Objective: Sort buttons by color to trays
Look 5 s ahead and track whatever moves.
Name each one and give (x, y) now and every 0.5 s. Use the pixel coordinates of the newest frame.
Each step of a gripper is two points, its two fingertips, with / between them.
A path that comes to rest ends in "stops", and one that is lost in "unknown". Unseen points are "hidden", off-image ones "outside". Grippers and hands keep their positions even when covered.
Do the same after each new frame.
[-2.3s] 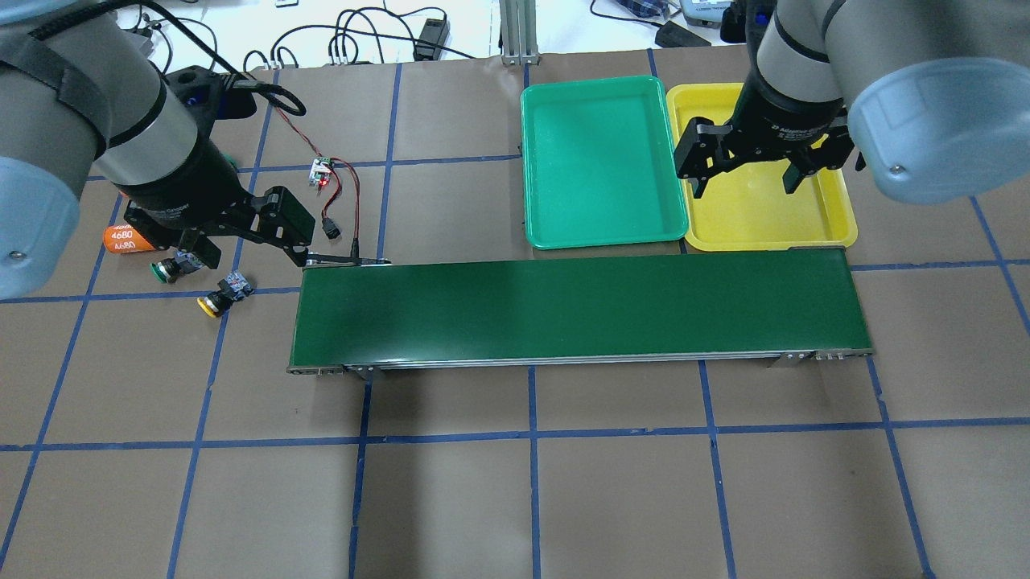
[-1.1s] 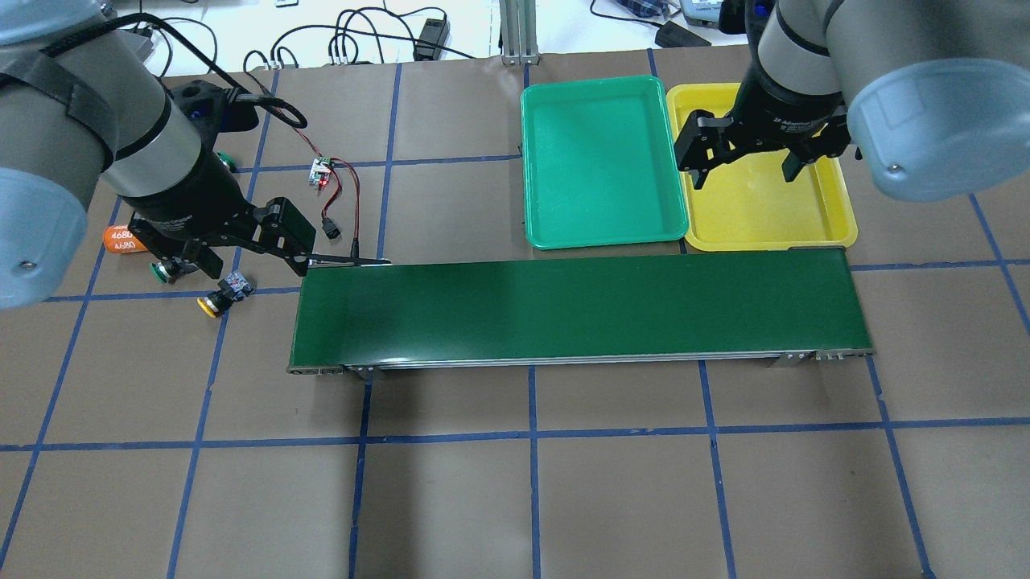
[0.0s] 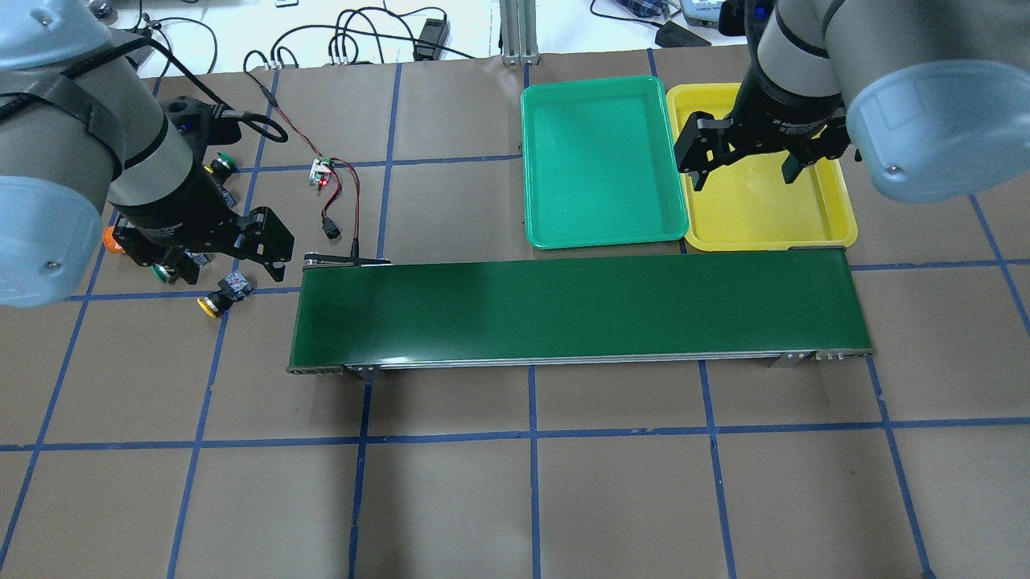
robot's left gripper: (199, 277)/(277, 274) (180, 266)/(257, 260) (105, 244)/(178, 240) (97, 190)/(161, 191) (110, 154)/(167, 157) (118, 159)/(169, 166) (121, 160)/(169, 169) (123, 163)/(171, 173) (115, 170)/(162, 178) (118, 174)/(165, 182) (122, 179)/(168, 187)
robot's right gripper: (699, 183)/(781, 177) (699, 184)/(782, 178) (699, 183)/(781, 177) (701, 162)/(783, 157) (700, 153)/(779, 148) (690, 122)/(768, 116) (689, 126)/(771, 120) (714, 166)/(815, 162) (722, 242)/(826, 237) (703, 205)/(791, 204) (691, 167)/(764, 168)

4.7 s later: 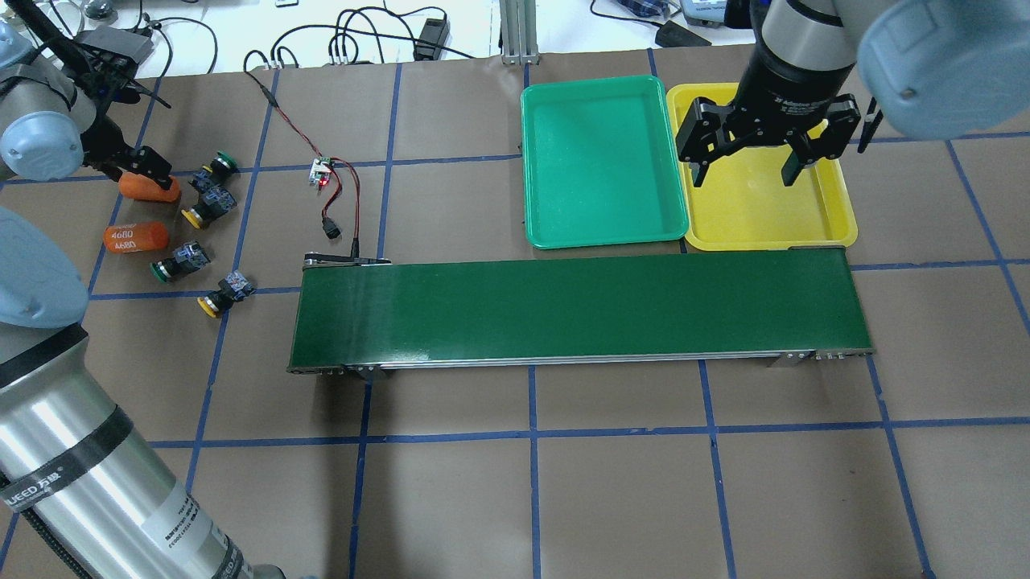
plain orange cylinder: (148, 187) (149, 188) (151, 177) (183, 149) (233, 209) (303, 267) (319, 295) (326, 307) (338, 302) (351, 298) (364, 296)
robot's left gripper: (120, 177)/(166, 185) (124, 181)/(170, 189) (130, 178)/(172, 185) (159, 142)/(205, 149) (202, 206)/(252, 208) (280, 269)/(332, 271) (292, 293)/(345, 297) (291, 301)/(350, 306) (260, 267)/(324, 272) (105, 197)/(176, 197) (50, 158)/(113, 164)
robot's right gripper: (698, 181)/(780, 181) (685, 162)/(755, 163) (686, 129)/(755, 130) (688, 107)/(761, 106) (686, 107)/(760, 107) (691, 106)/(771, 106) (686, 137)/(768, 134) (686, 152)/(767, 150) (688, 158)/(769, 156) stops

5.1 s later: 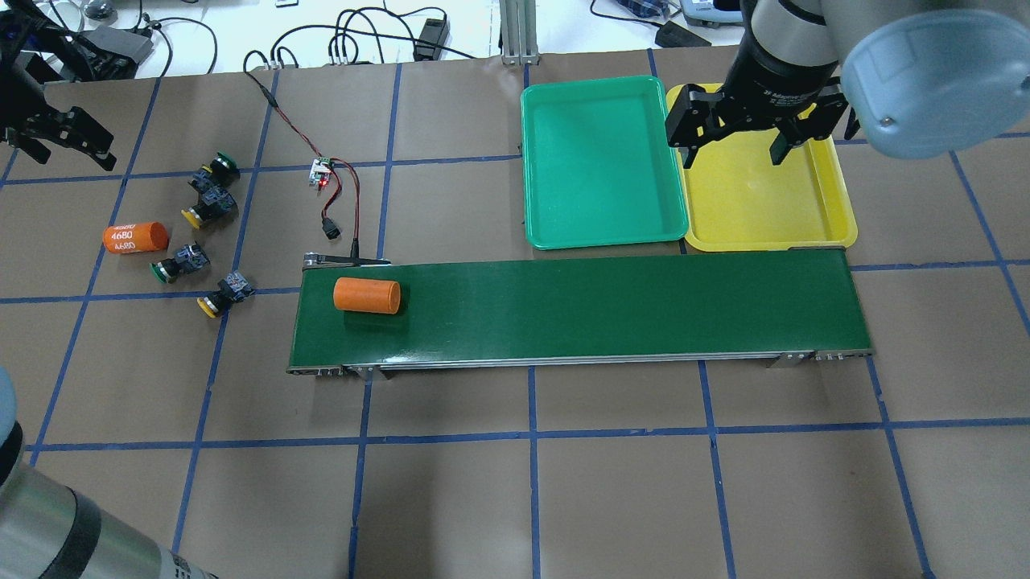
plain orange cylinder: (367, 296) (378, 294) (390, 294) (402, 294) (413, 294) (424, 294) (436, 293) (446, 293) (457, 298) (470, 299) (482, 300)
orange cylinder marked 4680: (135, 238) (135, 238) (135, 238) (135, 238) (135, 238) (135, 238) (133, 238) (122, 218) (141, 201) (203, 235) (265, 269)
robot's left gripper: (49, 159)/(110, 165) (70, 187)/(123, 190) (92, 209)/(142, 210) (101, 223)/(149, 222) (100, 232)/(149, 231) (106, 238)/(154, 238) (110, 240)/(155, 239) (95, 219)/(142, 219) (119, 208)/(168, 207) (217, 254)/(266, 255) (285, 293)/(336, 297)
robot's right gripper: (688, 162)/(769, 159) (688, 162)/(769, 159) (687, 162)/(768, 160) (687, 171)/(768, 168) (666, 187)/(747, 181) (671, 198)/(752, 191) (683, 199)/(766, 194) (681, 204)/(764, 198) (688, 225)/(771, 212) (689, 262)/(775, 248) (672, 276)/(756, 264)

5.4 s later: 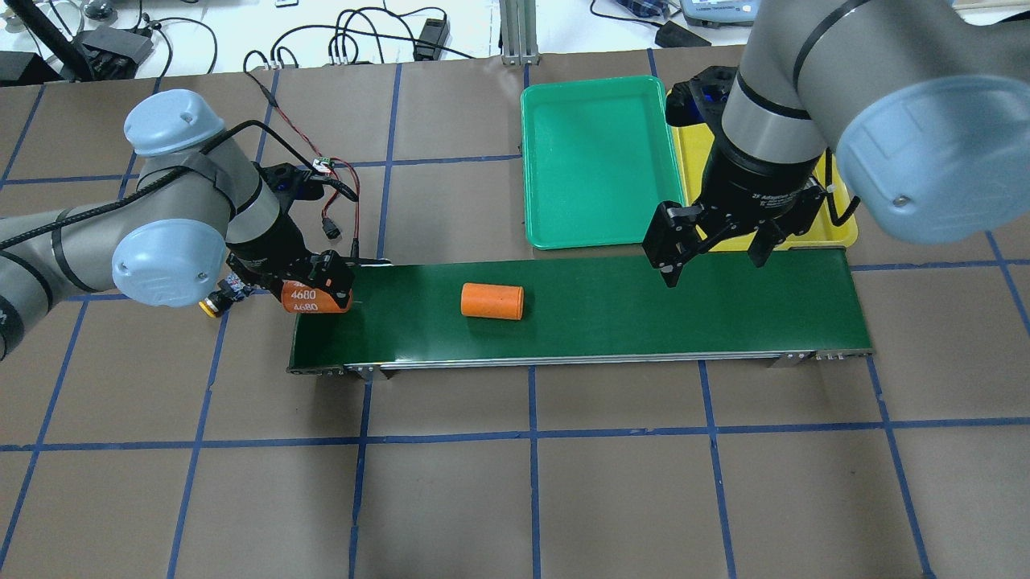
plain orange cylinder: (492, 301) (504, 301) (516, 301) (529, 300) (542, 299) (555, 299) (567, 298) (579, 298) (592, 298) (605, 298) (619, 297)
orange cylinder marked 4680: (315, 296) (331, 297) (343, 298) (355, 299) (367, 299) (379, 299) (391, 299) (404, 298) (417, 298) (429, 298) (441, 298)
yellow push button: (225, 294) (225, 294) (225, 294) (225, 294) (225, 294) (225, 294) (225, 295) (214, 273) (240, 254) (288, 281) (303, 303)
robot's left gripper: (291, 299)/(342, 303) (283, 291)/(339, 296) (225, 231)/(285, 234) (158, 193)/(212, 206) (175, 248)/(216, 267) (204, 281)/(240, 304) (217, 290)/(245, 307) (215, 274)/(233, 285) (234, 252)/(258, 255) (287, 285)/(314, 282) (297, 308)/(324, 302)
robot's right gripper: (671, 279)/(750, 261) (703, 299)/(762, 258) (714, 296)/(743, 240) (764, 297)/(773, 237) (801, 302)/(801, 235) (792, 314)/(789, 252) (774, 341)/(762, 281) (761, 342)/(743, 286) (742, 327)/(736, 272) stops

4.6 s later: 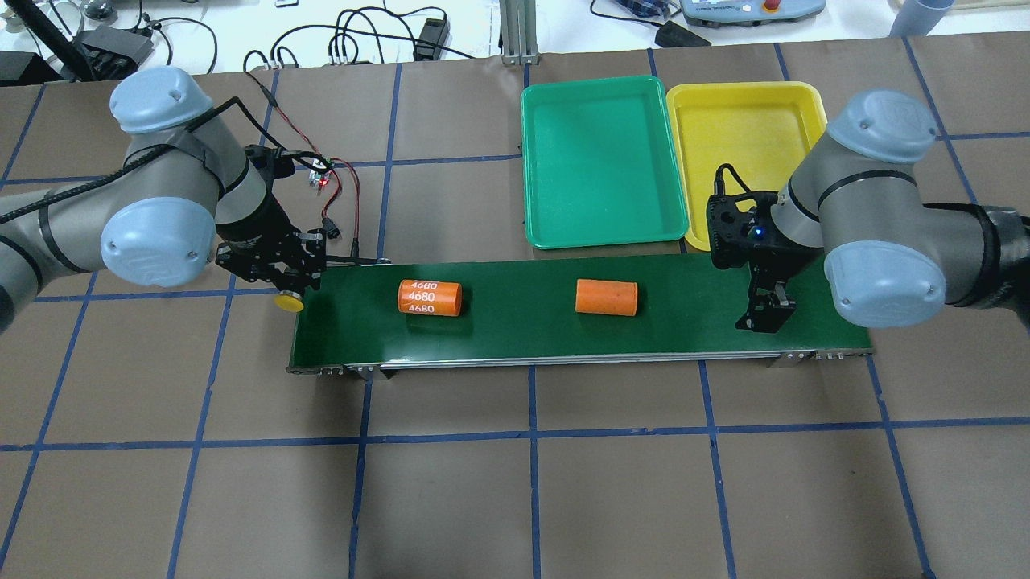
plain orange cylinder: (607, 298) (620, 297) (633, 296) (646, 296) (658, 296) (670, 295) (683, 294) (696, 294) (707, 294) (718, 293) (730, 293)
orange cylinder marked 4680: (430, 298) (443, 298) (454, 298) (467, 297) (480, 296) (492, 296) (504, 296) (517, 296) (528, 296) (540, 294) (551, 294)
yellow push button: (293, 285) (304, 303) (316, 307) (329, 306) (342, 306) (354, 305) (366, 304) (377, 304) (388, 304) (400, 304) (411, 302)
robot's left gripper: (288, 289)/(316, 285) (297, 309)/(325, 302) (294, 312)/(332, 302) (264, 280)/(326, 266) (204, 228)/(265, 227) (163, 225)/(211, 239) (166, 225)/(200, 253) (169, 235)/(197, 264) (178, 245)/(199, 267) (176, 244)/(188, 253) (196, 238)/(214, 241)

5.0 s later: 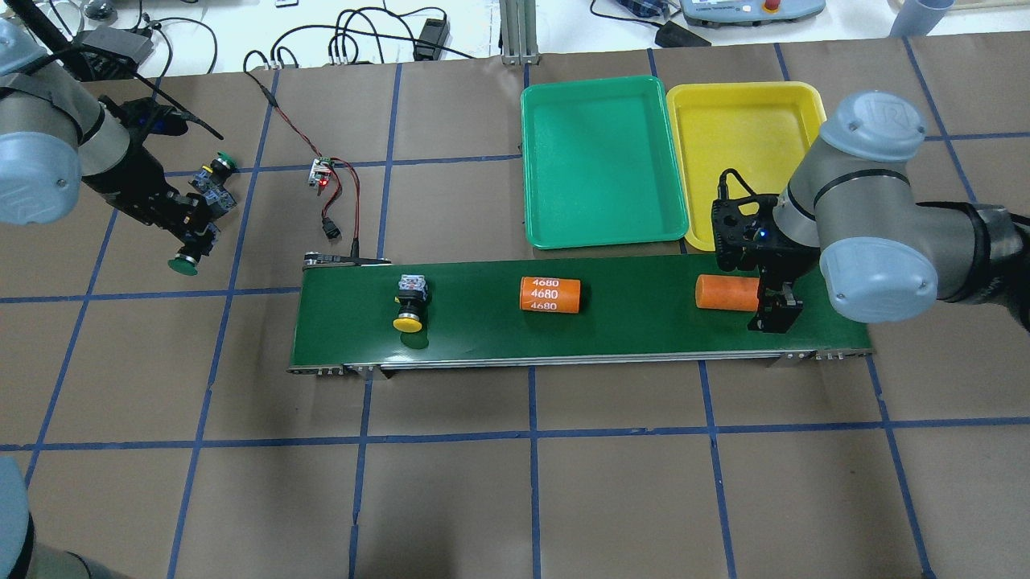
plain orange cylinder: (729, 293) (742, 293) (754, 292) (767, 291) (779, 291) (790, 291) (802, 290) (813, 289) (823, 288) (834, 288) (846, 288)
orange cylinder marked 4680: (550, 294) (562, 294) (574, 294) (587, 294) (599, 294) (610, 293) (620, 293) (631, 292) (643, 291) (654, 291) (666, 291)
yellow push button: (410, 302) (422, 302) (434, 302) (446, 302) (457, 302) (468, 302) (479, 301) (489, 301) (500, 301) (511, 300) (523, 299)
green push button: (191, 251) (264, 282) (307, 294) (346, 299) (368, 299) (378, 299) (390, 299) (401, 299) (411, 299) (422, 298) (434, 298)
robot's left gripper: (193, 238)/(212, 241) (263, 271)/(283, 270) (297, 278)/(317, 275) (298, 292)/(342, 287) (246, 250)/(309, 247) (151, 199)/(213, 203) (147, 172)/(197, 191) (175, 178)/(215, 202) (179, 184)/(216, 207) (190, 192)/(221, 211) (202, 203)/(215, 211)
robot's right gripper: (752, 326)/(744, 271) (752, 327)/(743, 273) (752, 327)/(743, 272) (752, 327)/(743, 272) (752, 326)/(743, 271) (752, 325)/(744, 270) (743, 320)/(750, 268) (729, 314)/(757, 272) (743, 320)/(747, 269) stops

